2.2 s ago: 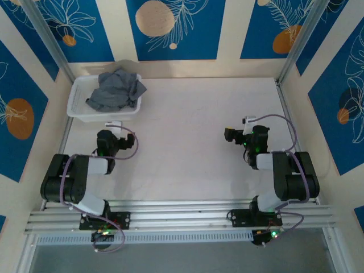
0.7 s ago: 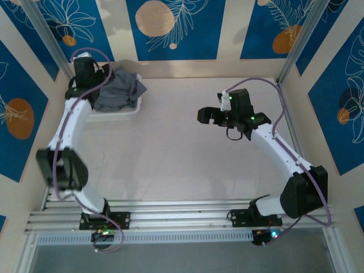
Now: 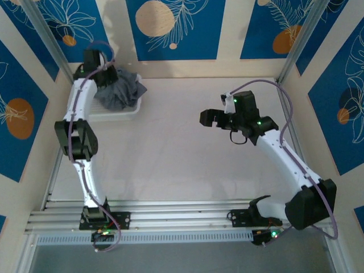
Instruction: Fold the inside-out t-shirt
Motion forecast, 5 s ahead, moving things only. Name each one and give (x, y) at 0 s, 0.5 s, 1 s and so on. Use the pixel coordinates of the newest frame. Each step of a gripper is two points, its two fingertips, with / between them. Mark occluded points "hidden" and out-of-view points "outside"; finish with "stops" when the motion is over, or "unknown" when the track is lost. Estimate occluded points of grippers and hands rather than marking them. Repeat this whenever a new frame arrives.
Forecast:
gray t-shirt: (119, 89) (169, 63) (175, 101) (182, 127) (191, 133) (192, 135) (192, 135) (194, 140) (195, 146) (196, 153) (189, 151)
robot's left gripper: (117, 77)/(117, 77) (144, 46)/(144, 47) (145, 127)/(154, 127) (140, 147)/(149, 144) (151, 143)/(158, 141) (189, 159)/(195, 163) (196, 150)/(209, 154) (175, 133)/(175, 133) (132, 134)/(132, 134) (125, 163)/(125, 163) (126, 161)/(126, 161)
robot's right gripper: (202, 118)/(219, 119) (209, 116)/(226, 120) (211, 120)/(227, 126) (176, 137)/(188, 138) (186, 112)/(187, 112) (193, 105)/(194, 105) (199, 101)/(199, 102) (230, 99)/(230, 99) (188, 154)/(194, 153) (193, 108)/(203, 110) (190, 121)/(190, 121)

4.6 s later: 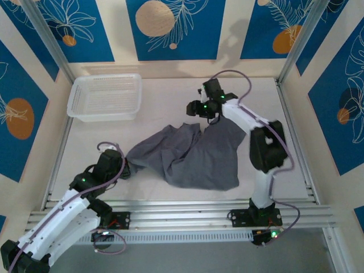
gray t-shirt: (196, 155) (187, 150) (178, 145) (180, 154) (180, 156) (180, 156) (174, 140) (170, 122) (192, 123) (210, 126) (211, 123)
robot's left gripper: (125, 163)/(125, 163) (125, 154)/(125, 154) (110, 131)/(110, 131) (114, 149)/(114, 149) (115, 148)/(115, 148) (115, 147)/(115, 147) (113, 134)/(113, 134) (35, 73)/(35, 73) (83, 53)/(83, 53) (143, 59)/(149, 59) (146, 71)/(162, 73)
robot's right gripper: (189, 112)/(200, 114) (193, 112)/(193, 112) (185, 118)/(187, 118) (216, 130)/(223, 133) (214, 157)/(224, 162) (218, 156)/(229, 162) (225, 137)/(225, 137) (293, 71)/(293, 71) (317, 39)/(318, 39) (278, 58)/(282, 64) (256, 75)/(264, 85)

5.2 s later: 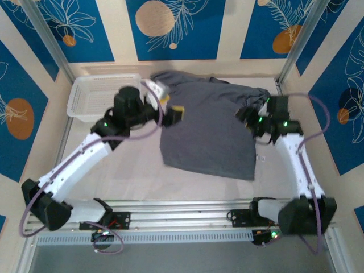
robot's left gripper: (168, 97)/(182, 108) (184, 147)/(188, 168) (185, 145)/(189, 167) (186, 145)/(190, 167) (205, 165)/(208, 183) (222, 163)/(226, 179) (215, 157)/(218, 168) (206, 156)/(210, 165) (205, 158)/(205, 158) (209, 132)/(209, 132) (214, 119)/(214, 119)
robot's right gripper: (239, 115)/(248, 124) (243, 164)/(250, 176) (244, 167)/(251, 181) (246, 165)/(246, 165) (244, 161)/(244, 161) (245, 159)/(246, 159) (247, 158)/(247, 158) (247, 158)/(247, 159) (247, 157)/(249, 161) (226, 136)/(231, 139) (198, 145)/(198, 144)

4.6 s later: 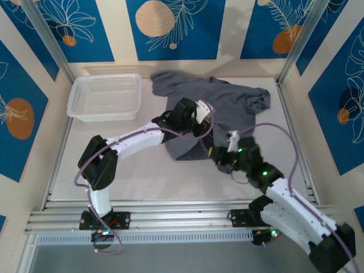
gray t-shirt: (210, 117) (212, 115) (214, 114) (212, 113) (203, 115) (195, 129) (197, 125) (211, 119) (216, 120) (217, 119) (214, 127)
robot's left gripper: (210, 126)/(210, 126) (214, 117)/(214, 117) (225, 93)/(225, 93) (228, 96)/(228, 96) (230, 77)/(230, 77) (241, 77)/(241, 77) (249, 92)/(249, 92) (252, 112)/(252, 112) (239, 112)/(239, 112) (231, 113)/(231, 113) (172, 60)/(172, 60)
robot's right gripper: (210, 150)/(212, 150) (202, 129)/(203, 129) (209, 117)/(209, 116) (214, 107)/(214, 107) (193, 127)/(194, 127) (180, 140)/(181, 140) (183, 132)/(184, 132) (188, 131)/(189, 131) (207, 135)/(220, 134) (208, 137)/(211, 137) (188, 145)/(188, 145)

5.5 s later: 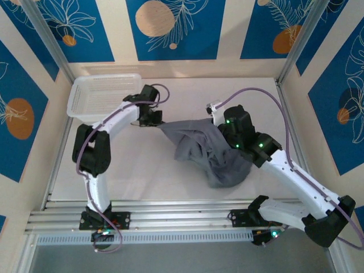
gray t-shirt: (212, 149) (215, 148) (218, 147) (221, 146) (215, 151) (213, 152) (205, 152) (199, 152) (193, 153) (188, 153) (181, 150)
robot's left gripper: (156, 123)/(156, 123) (149, 98)/(162, 95) (192, 120)/(195, 120) (173, 133)/(173, 133) (194, 111)/(202, 111) (190, 121)/(190, 121) (150, 136)/(153, 135) (153, 130)/(163, 130) (190, 136)/(200, 140) (172, 131)/(172, 131) (168, 118)/(168, 118)
robot's right gripper: (201, 124)/(201, 124) (204, 118)/(204, 118) (199, 117)/(199, 117) (219, 108)/(220, 108) (201, 116)/(201, 116) (209, 114)/(209, 114) (198, 124)/(198, 124) (211, 128)/(219, 131) (207, 141)/(213, 144) (219, 152)/(219, 152) (213, 151)/(223, 154)

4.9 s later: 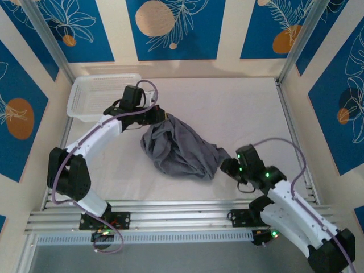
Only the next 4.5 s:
gray t-shirt: (181, 150) (181, 151) (172, 146) (175, 149) (177, 151) (177, 148) (174, 147) (173, 148) (181, 150) (182, 151)
robot's left gripper: (166, 117)/(166, 117) (171, 117)/(171, 117) (159, 111)/(159, 111) (141, 113)/(154, 111) (156, 148)/(170, 148) (165, 119)/(165, 119) (167, 119)/(167, 119) (158, 119)/(158, 119) (139, 123)/(150, 122) (172, 130)/(182, 135)
robot's right gripper: (223, 166)/(231, 171) (170, 140)/(181, 135) (177, 136)/(177, 136) (186, 133)/(187, 133) (184, 132)/(184, 132) (206, 136)/(208, 137) (188, 134)/(198, 130) (182, 131)/(183, 131) (195, 123)/(195, 123) (191, 124)/(191, 124)

